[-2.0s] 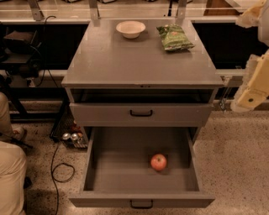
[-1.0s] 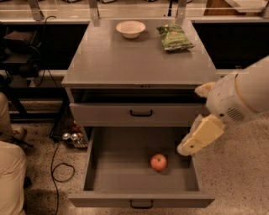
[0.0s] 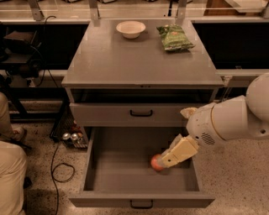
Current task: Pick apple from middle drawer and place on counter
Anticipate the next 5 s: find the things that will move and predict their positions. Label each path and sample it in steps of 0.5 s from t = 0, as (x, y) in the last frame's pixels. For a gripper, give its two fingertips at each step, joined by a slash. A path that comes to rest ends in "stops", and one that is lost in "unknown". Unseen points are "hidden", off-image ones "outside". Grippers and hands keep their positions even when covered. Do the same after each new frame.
robot gripper: (160, 162)/(182, 112) (168, 165)/(189, 122) (173, 169)/(194, 131) (170, 172)/(191, 138) (165, 176)/(185, 143) (157, 178)/(177, 147) (151, 179)/(172, 149) (148, 178)/(170, 152) (148, 175)/(167, 153) (148, 170)/(164, 153) (149, 166)/(161, 153)

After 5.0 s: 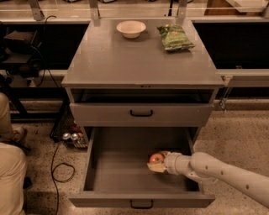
red apple: (158, 161) (176, 148) (179, 146) (187, 141) (201, 130) (213, 113) (218, 107) (217, 93) (216, 80) (211, 68) (202, 61)
robot gripper: (149, 166)/(161, 153) (167, 153)/(177, 139) (171, 151)/(180, 136) (177, 146)/(187, 130) (191, 136)/(201, 119) (202, 121)/(212, 102) (206, 114)/(216, 94) (206, 101)/(215, 82) (205, 89)/(215, 69) (200, 76)/(211, 57) (190, 67)/(202, 51)

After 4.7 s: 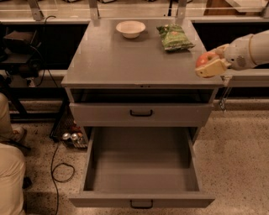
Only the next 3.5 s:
red apple: (208, 65) (199, 60) (193, 58) (189, 59) (185, 60) stops
robot gripper: (197, 72)/(208, 54) (187, 65)/(199, 49) (181, 63)/(193, 49) (177, 63)/(189, 49) (173, 63)/(186, 50) (173, 64)/(185, 51) (172, 64)/(185, 51) (170, 68)/(187, 49)

